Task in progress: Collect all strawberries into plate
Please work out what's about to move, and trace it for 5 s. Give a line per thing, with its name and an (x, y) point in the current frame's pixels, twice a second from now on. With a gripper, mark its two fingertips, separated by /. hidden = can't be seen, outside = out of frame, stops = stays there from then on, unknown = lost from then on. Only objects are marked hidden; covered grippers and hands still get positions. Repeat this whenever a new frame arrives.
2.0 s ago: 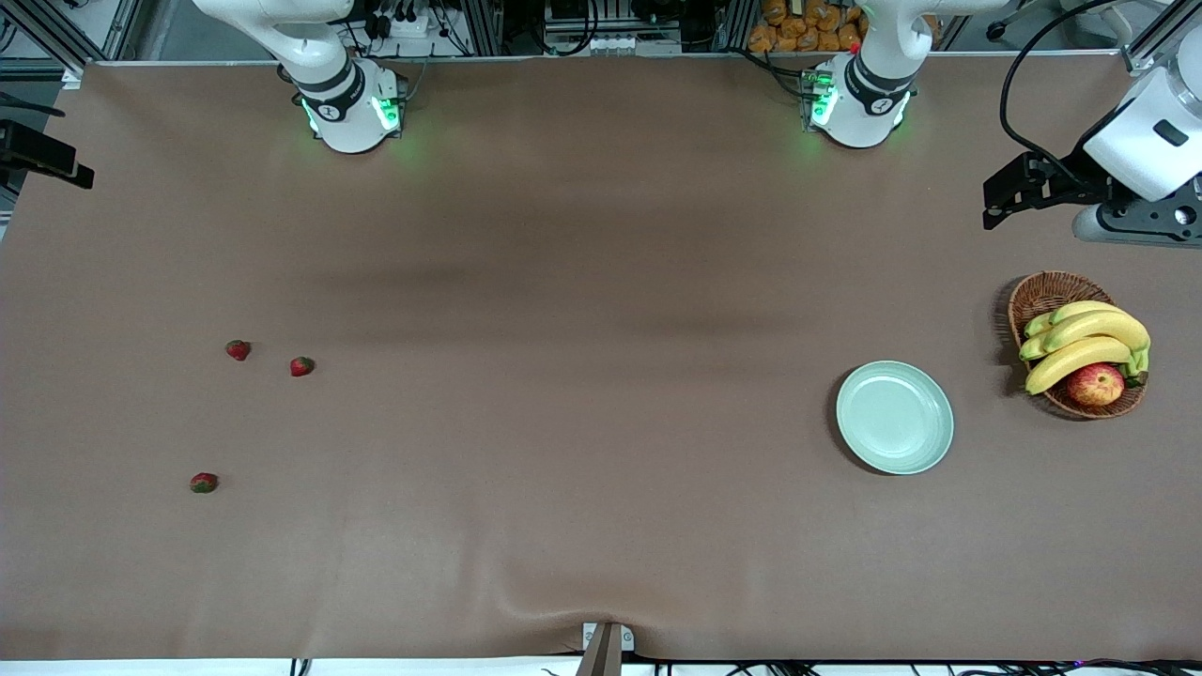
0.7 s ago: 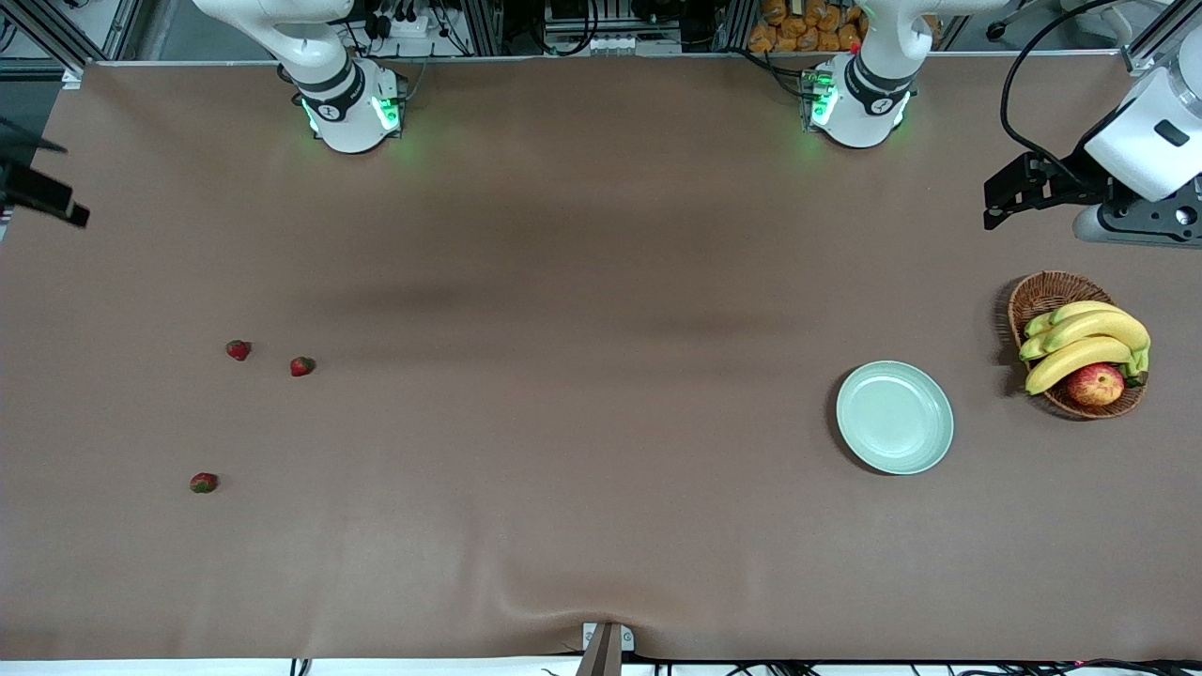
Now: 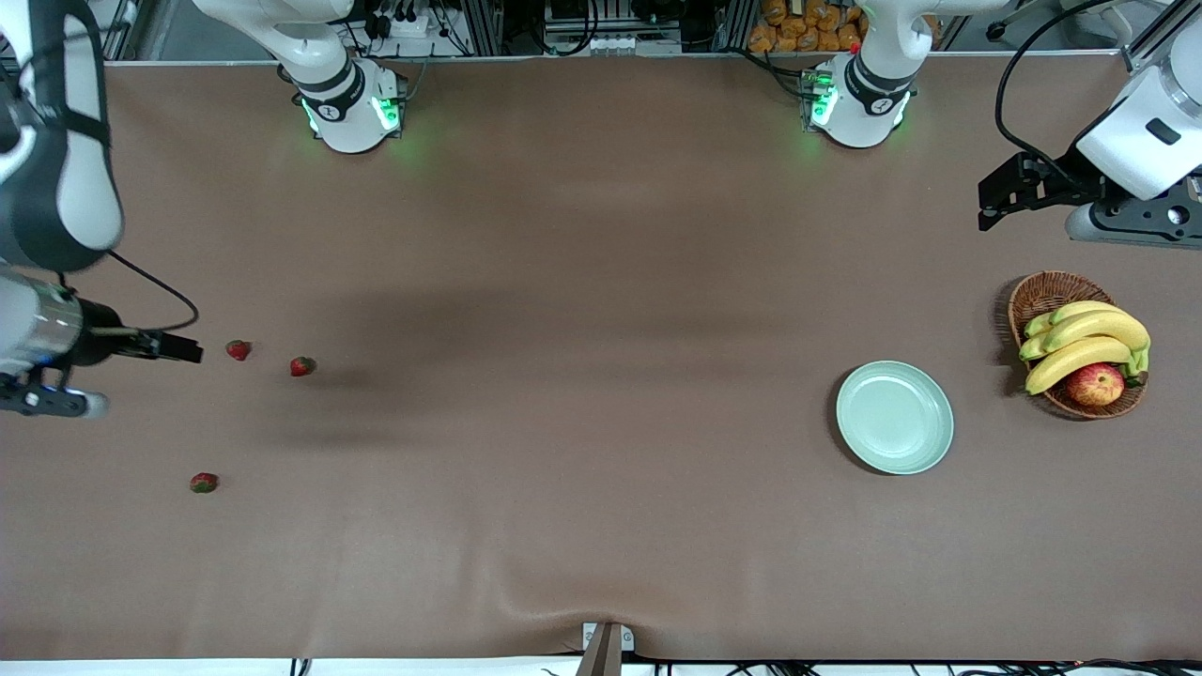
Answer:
red strawberry: (302, 366) (302, 366) (302, 366) (302, 366) hidden hidden hidden hidden hidden (424, 402) (471, 385)
robot's right gripper: (134, 348)/(195, 354) (196, 377)/(249, 383) (234, 371)/(284, 376) (253, 365)/(301, 370) (266, 362)/(310, 367) (280, 362)/(317, 365) (284, 362)/(318, 365) (292, 363)/(314, 365) (293, 370)/(309, 372) (342, 411)/(360, 411) (499, 374)/(515, 371)

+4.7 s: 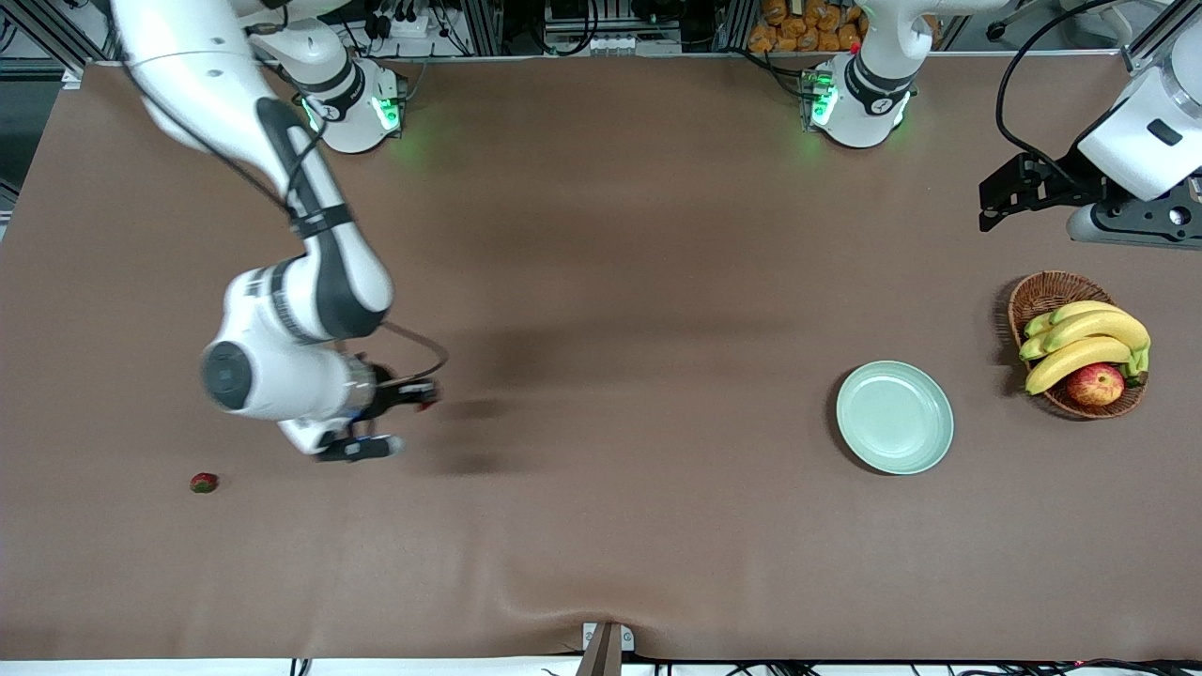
red strawberry: (424, 402) (501, 374) (569, 350) (569, 351) (569, 351) hidden hidden hidden hidden hidden hidden
robot's left gripper: (985, 226)/(1068, 233) (986, 226)/(1069, 233) (972, 242)/(1051, 244) (825, 358)/(887, 351) (690, 387)/(746, 379) (593, 363)/(647, 362) (552, 339)/(603, 344) (548, 350)/(596, 355) (544, 346)/(591, 352) (552, 351)/(587, 353) (556, 353)/(573, 353)
robot's right gripper: (419, 397)/(435, 395) (530, 359)/(546, 355) (563, 343)/(578, 338) (543, 354)/(583, 342) (446, 412)/(492, 406) (291, 431)/(337, 433) (216, 442)/(270, 443) (172, 472)/(228, 470) (179, 482)/(234, 480) (172, 485)/(227, 484) (166, 488)/(220, 486)

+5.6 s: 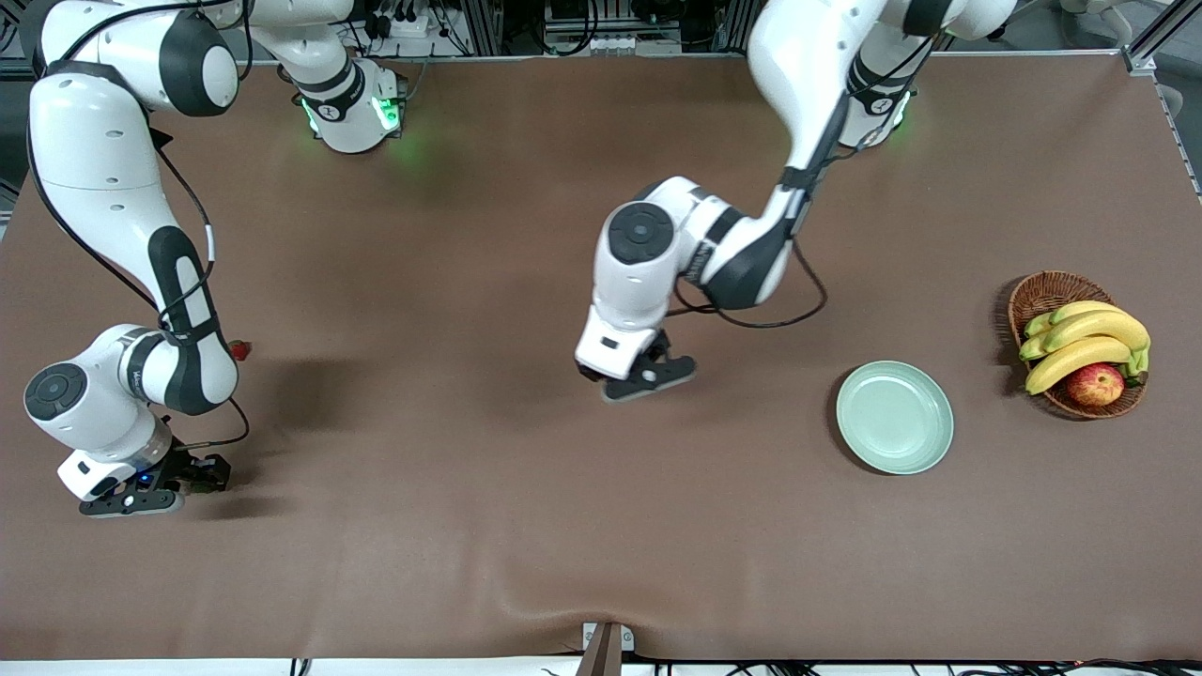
robot's left gripper: (606, 381)/(625, 375) (679, 396)/(697, 386) (762, 404)/(779, 391) (836, 398)/(853, 386) (887, 414)/(904, 405) (890, 418)/(906, 411) (887, 426)/(927, 408) (799, 402)/(852, 387) (662, 395)/(712, 380) (574, 407)/(624, 403) (553, 397)/(603, 398)
robot's right gripper: (175, 490)/(220, 486) (189, 491)/(211, 489) (198, 504)/(217, 501) (289, 532)/(307, 528) (453, 487)/(469, 485) (555, 429)/(571, 428) (569, 410)/(584, 409) (536, 426)/(582, 424) (437, 451)/(488, 458) (302, 431)/(353, 436) (229, 417)/(278, 409)

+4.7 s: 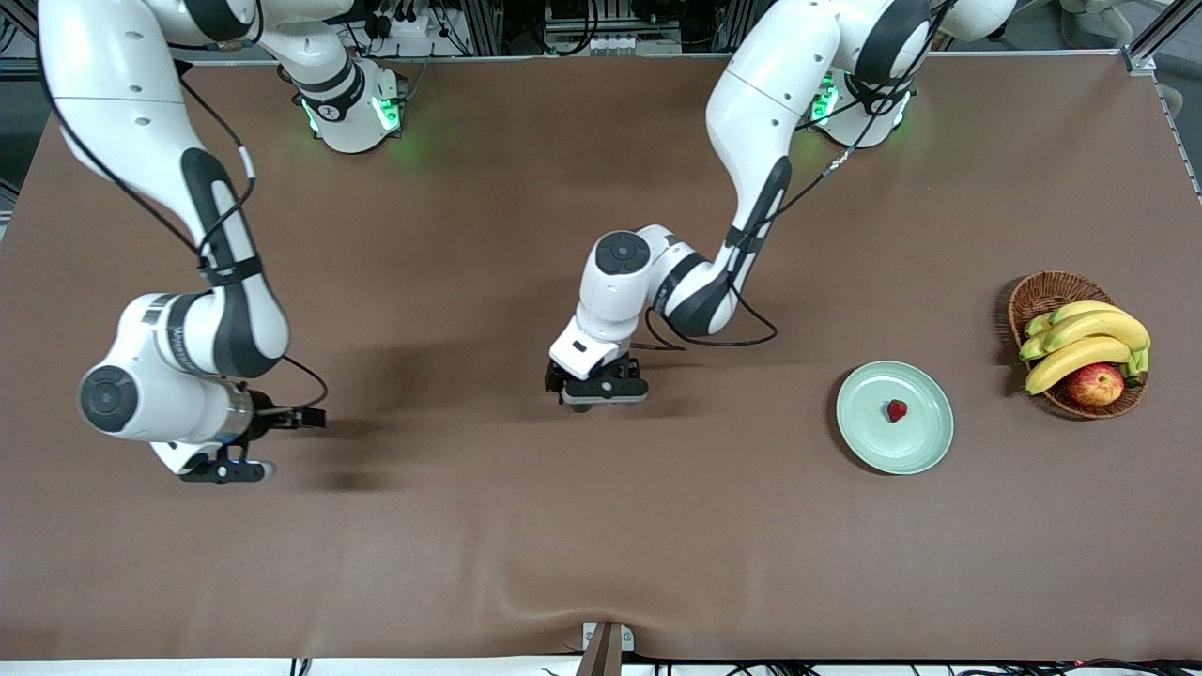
dark red strawberry: (579, 402) (580, 402) (581, 402) (582, 402) hidden hidden hidden hidden (873, 385) hidden (873, 381)
red strawberry: hidden hidden hidden (238, 349) (238, 349) (238, 349) (238, 349) (271, 375) (402, 397) (508, 375) (543, 360)
robot's left gripper: (561, 401)/(610, 399) (556, 397)/(605, 398) (564, 402)/(598, 403) (569, 405)/(586, 406) (639, 431)/(658, 426) (789, 444)/(805, 433) (870, 420)/(886, 410) (862, 403)/(877, 394) (858, 417)/(896, 394) (792, 419)/(840, 396) (744, 421)/(792, 397)
robot's right gripper: (272, 423)/(322, 422) (205, 410)/(253, 399) (213, 382)/(257, 370) (205, 366)/(248, 357) (218, 352)/(254, 344) (229, 349)/(249, 344) (233, 348)/(247, 345) (246, 379)/(261, 374) (404, 390)/(417, 389) (508, 369)/(522, 367) (535, 357)/(554, 352)

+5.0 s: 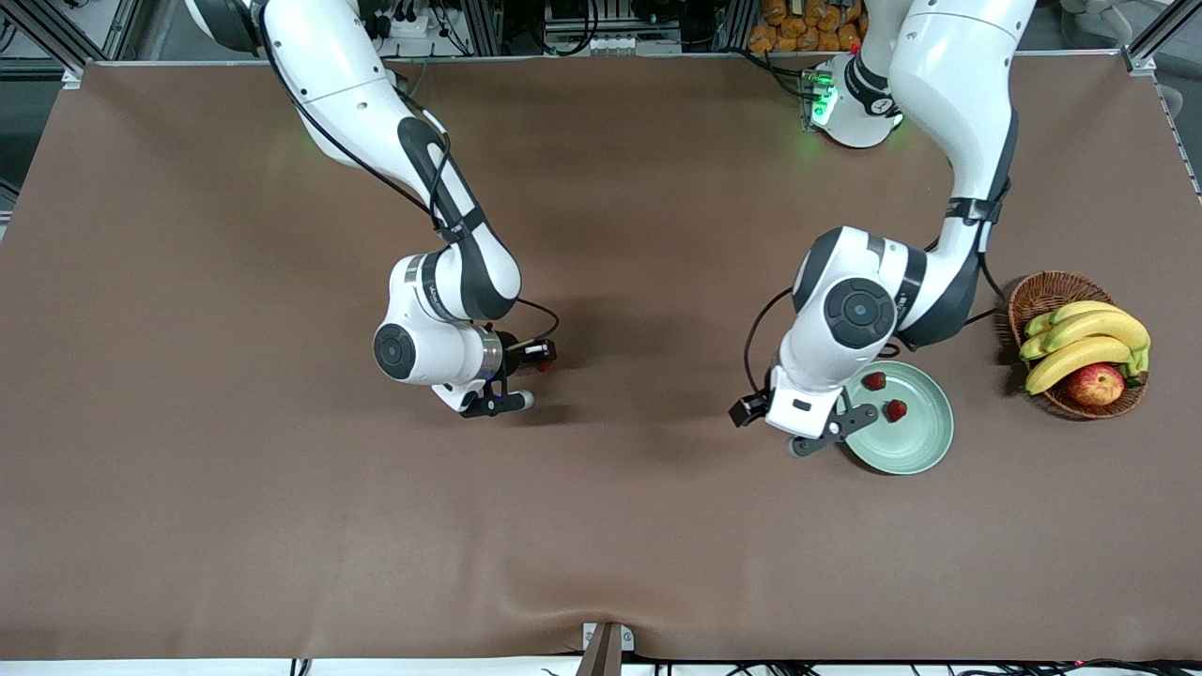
robot's left gripper: (745, 421)/(793, 397) (676, 412)/(725, 394) (601, 401)/(652, 390) (538, 371)/(589, 370) (514, 352)/(563, 356) (518, 347)/(565, 353) (522, 346)/(555, 350) (535, 356)/(551, 356) (622, 422)/(639, 416) (770, 469)/(783, 456) (851, 461)/(863, 447)
robot's right gripper: (535, 356)/(554, 352) (498, 381)/(539, 375) (357, 405)/(396, 406) (202, 394)/(260, 390) (105, 341)/(176, 338) (77, 311)/(154, 308) (57, 252)/(134, 258) (85, 250)/(159, 257) (92, 256)/(164, 263) (69, 254)/(140, 264) (75, 258)/(144, 267)

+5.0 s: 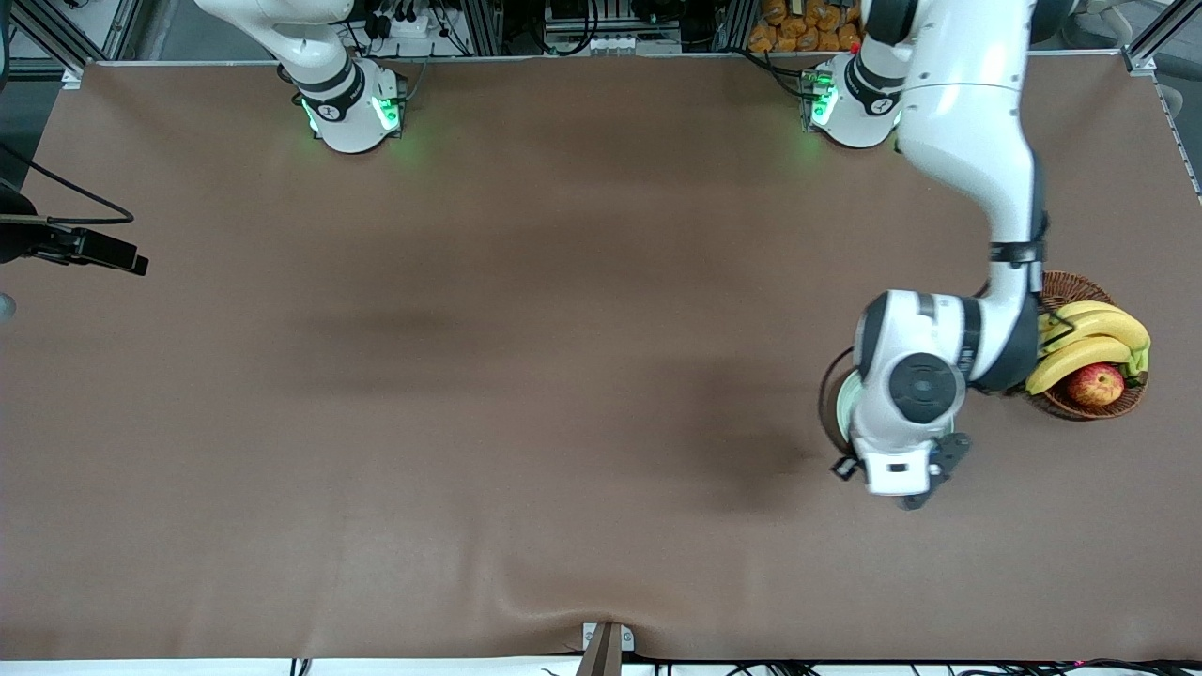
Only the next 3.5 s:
robot's left gripper: (849, 461)/(861, 447) (903, 446)/(916, 433) (911, 453)/(937, 428) (953, 445)/(997, 410) (1016, 336)/(1081, 318) (1010, 254)/(1089, 255) (1021, 220)/(1104, 228) (1010, 218)/(1092, 227)

